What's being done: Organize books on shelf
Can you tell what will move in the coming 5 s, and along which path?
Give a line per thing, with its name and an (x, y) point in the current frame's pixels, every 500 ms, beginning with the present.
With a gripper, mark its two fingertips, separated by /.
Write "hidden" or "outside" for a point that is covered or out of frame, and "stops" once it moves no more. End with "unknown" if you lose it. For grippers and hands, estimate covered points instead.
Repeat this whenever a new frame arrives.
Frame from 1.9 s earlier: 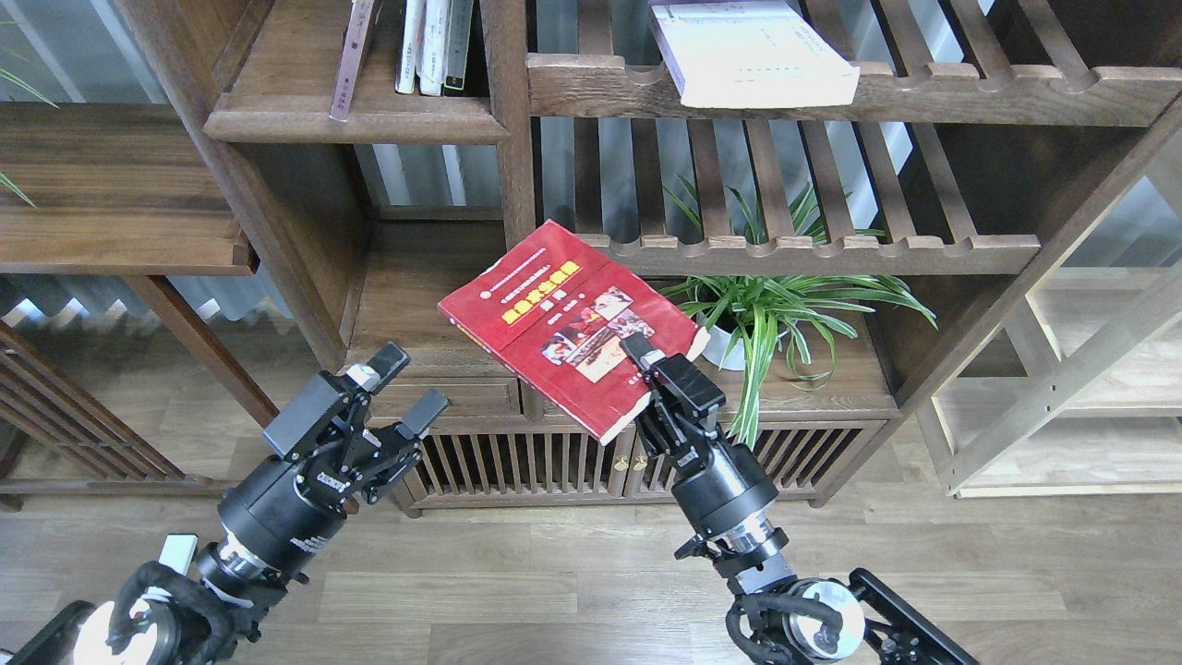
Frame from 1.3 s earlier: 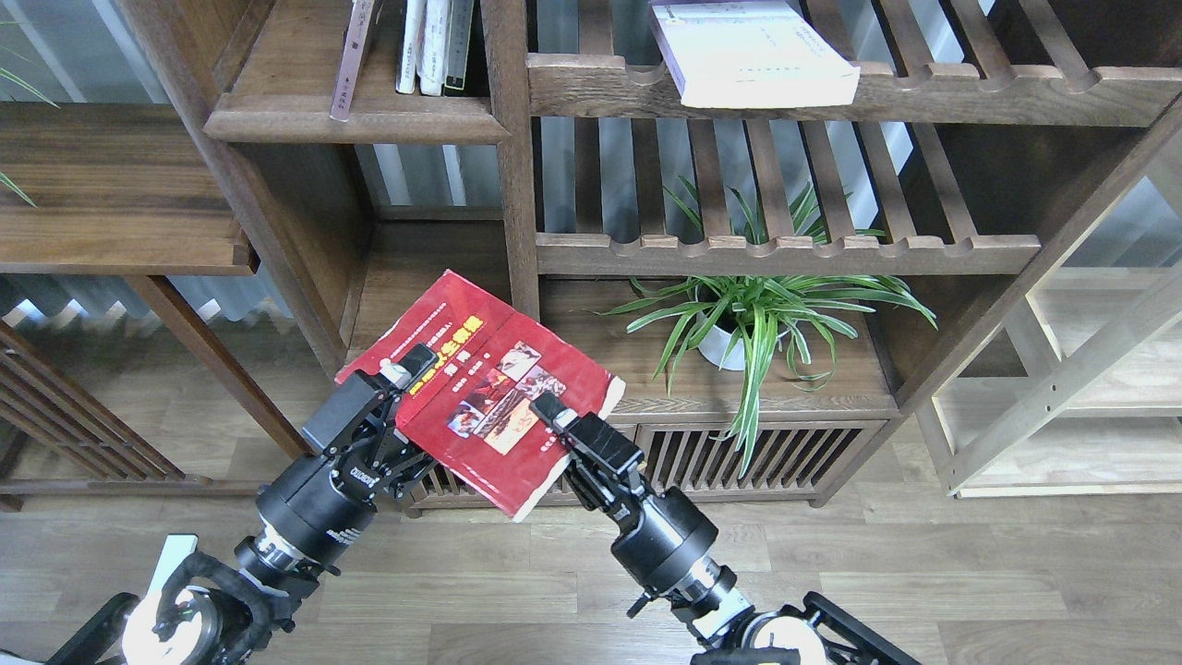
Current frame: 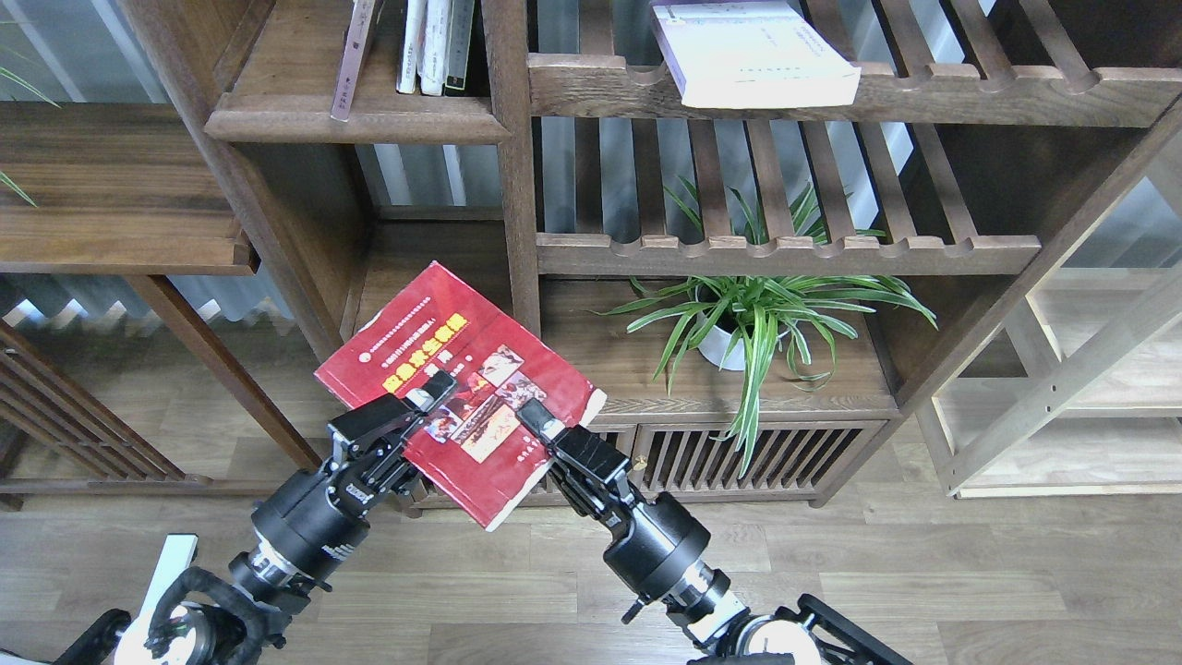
red book: (460, 393) (360, 336) (257, 265) (154, 195) (106, 114) (90, 65) (114, 28) (183, 11) (236, 5) (280, 4) (314, 8)
robot's left gripper: (470, 382)/(470, 382) (412, 380)/(412, 380) (333, 324)/(333, 324) (184, 204)/(184, 204) (75, 71)/(75, 71) (74, 37)/(75, 38) outside outside outside outside outside
robot's right gripper: (533, 402)/(517, 415) (618, 357)/(550, 404) (665, 344)/(595, 385) (660, 325)/(590, 364) (657, 313)/(588, 352) (653, 299)/(584, 339) (652, 296)/(582, 336) (660, 295)/(590, 333) (665, 292)/(595, 329) (681, 287)/(609, 321) (692, 286)/(620, 318)

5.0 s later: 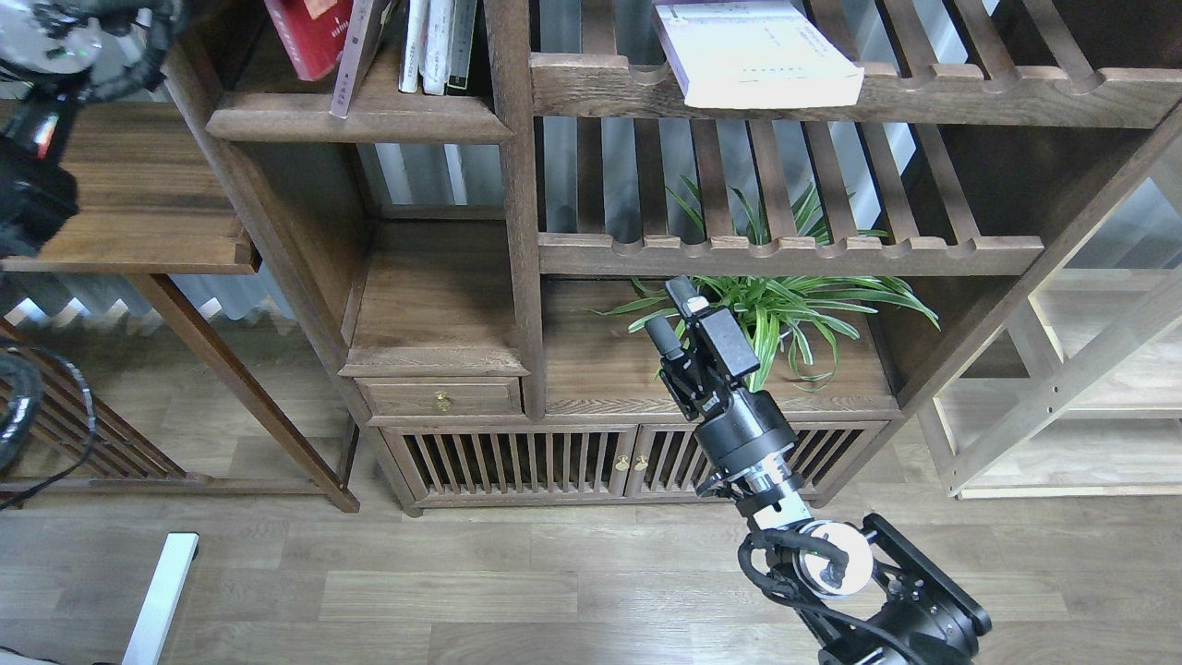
red book: (312, 7) (335, 20) (329, 28) stops
robot's left gripper: outside outside outside outside outside outside/(380, 91) (393, 201)/(457, 276) (395, 256)/(454, 325) (391, 275)/(450, 342) (371, 280)/(432, 344) (361, 285)/(422, 347)
robot's right gripper: (691, 286)/(620, 317) (698, 294)/(627, 326) (703, 302)/(629, 335) (693, 305)/(619, 336) (684, 271)/(607, 307) (678, 211)/(597, 250) (771, 159)/(686, 197) (781, 90)/(693, 133) (791, 69)/(704, 110) (754, 39)/(750, 41) (792, 64)/(787, 66)

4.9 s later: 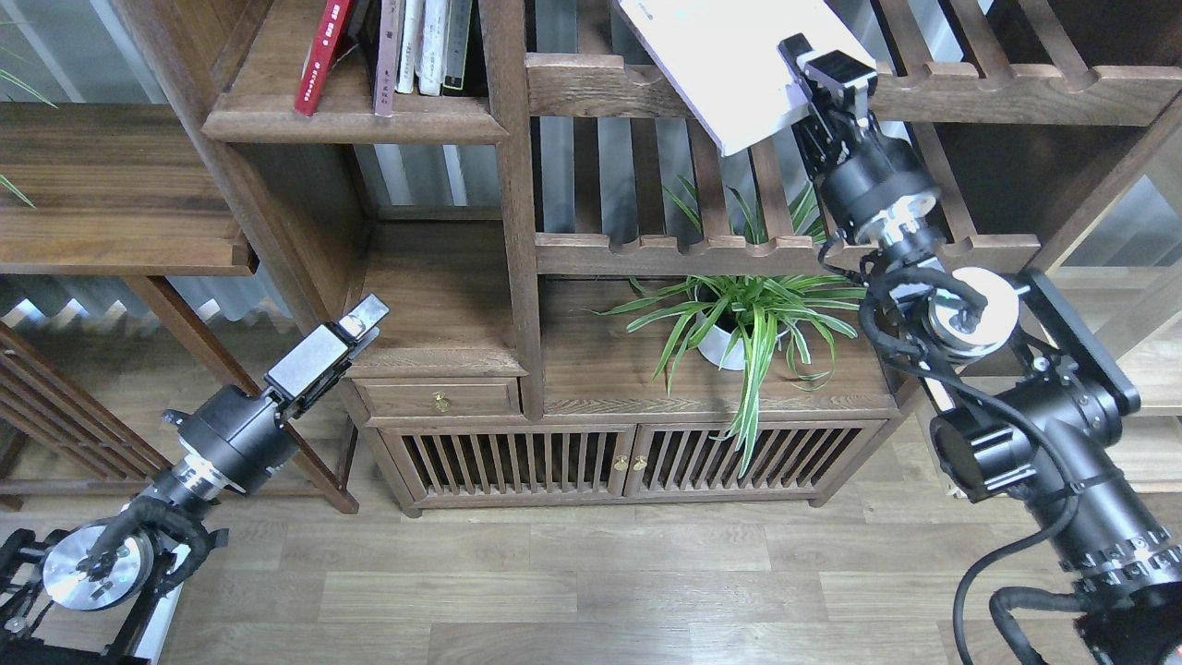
white book: (742, 46) (777, 103) (801, 209) (724, 289) (584, 323) (524, 357) (504, 372) (484, 368) (449, 366) (340, 311) (222, 201)
robot's left gripper: (361, 284)/(422, 347) (363, 289)/(423, 349) (389, 295)/(449, 354) (423, 329)/(487, 381) (457, 349)/(519, 400) (479, 348)/(538, 401) (503, 356)/(522, 373) (503, 364)/(503, 364) (470, 361)/(470, 361) (364, 321)/(364, 321) (213, 207)/(213, 207)
robot's right gripper: (786, 62)/(781, 64) (820, 123)/(815, 125) (857, 239)/(852, 241) (787, 318)/(782, 321) (634, 331)/(629, 335) (585, 363)/(580, 368) (568, 378)/(563, 383) (579, 368)/(552, 395) (619, 338)/(567, 387) (686, 313)/(627, 358) (686, 296)/(626, 340)

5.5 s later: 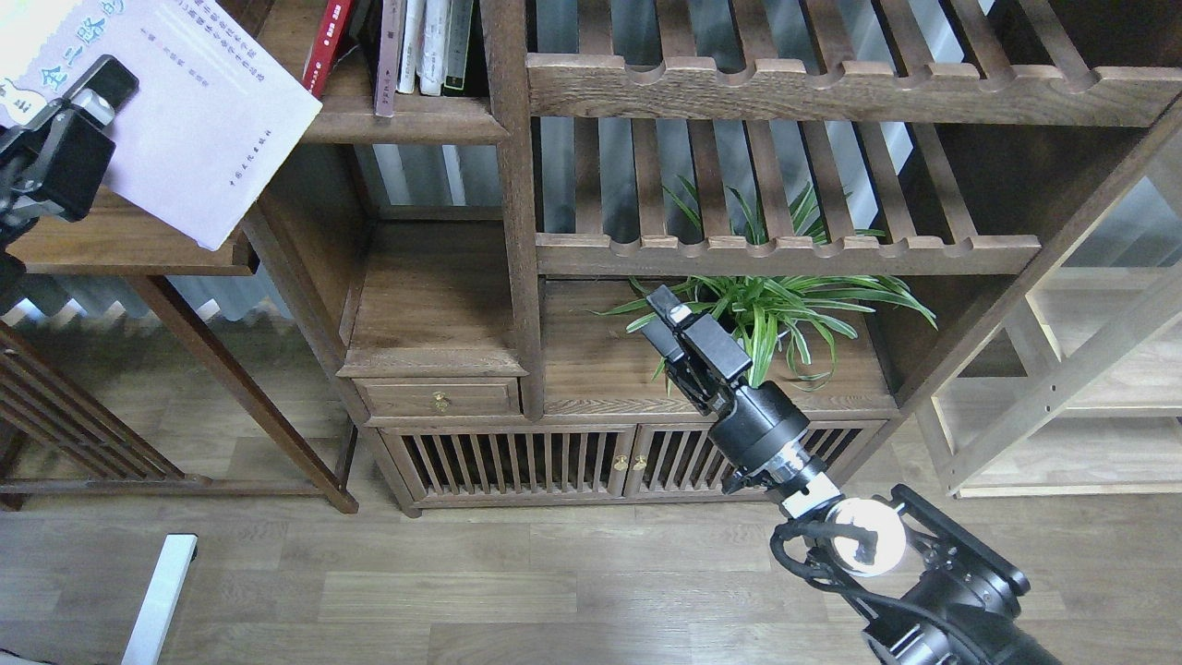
red book: (336, 33) (336, 33) (336, 33) (336, 33) (336, 33) (346, 33) (368, 31) stops
white book: (151, 83) (143, 76) (142, 49) (163, 22) (233, 6) (293, 8) (325, 23) (319, 34) (312, 31) (336, 34) (327, 35)
robot's left gripper: (128, 67)/(128, 67) (121, 57)/(121, 57) (125, 33)/(125, 33) outside outside outside outside outside/(351, 15) outside outside outside
robot's right gripper: (680, 287)/(620, 331) (676, 286)/(616, 331) (677, 282)/(617, 327) (678, 281)/(618, 326) (683, 283)/(622, 328) (699, 280)/(636, 324) (707, 287)/(645, 328) (710, 291)/(647, 333) (708, 294)/(640, 338) stops

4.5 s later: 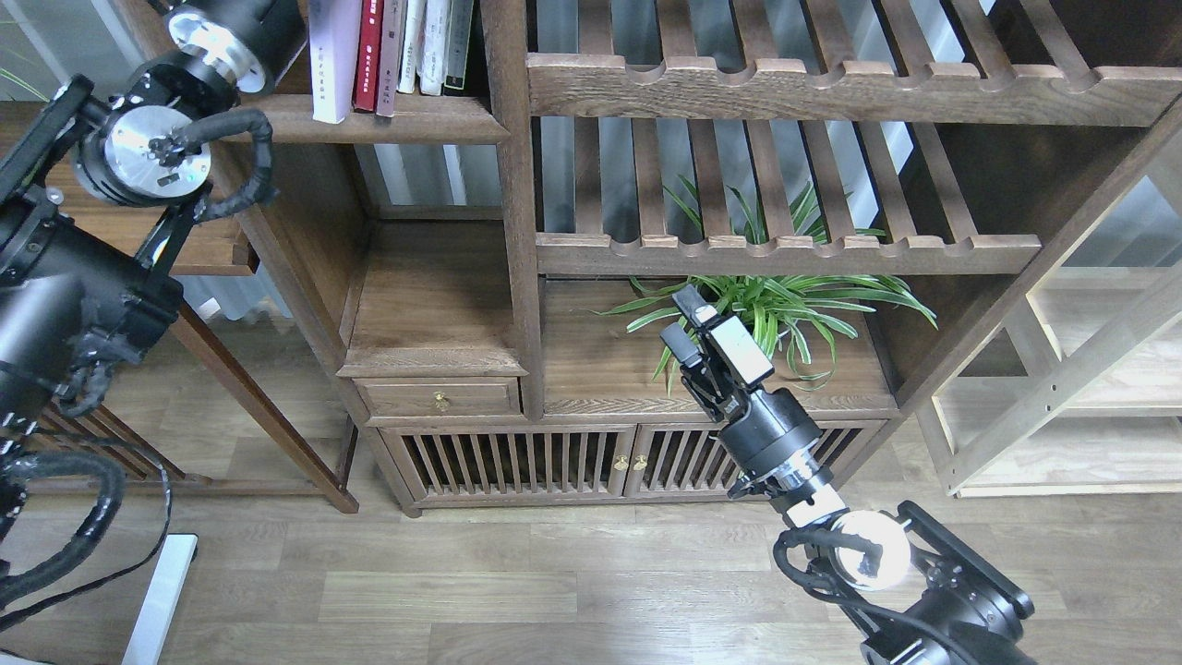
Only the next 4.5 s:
robot's left gripper: outside outside outside outside outside outside outside outside (322, 46)/(429, 84) (378, 184)/(468, 220)
robot's right gripper: (705, 289)/(634, 333) (706, 288)/(634, 332) (704, 289)/(633, 333) (703, 289)/(632, 334) (704, 291)/(633, 336) (704, 293)/(633, 337) (702, 279)/(630, 324) (696, 270)/(623, 316) (691, 269)/(617, 315) (637, 290)/(563, 340)

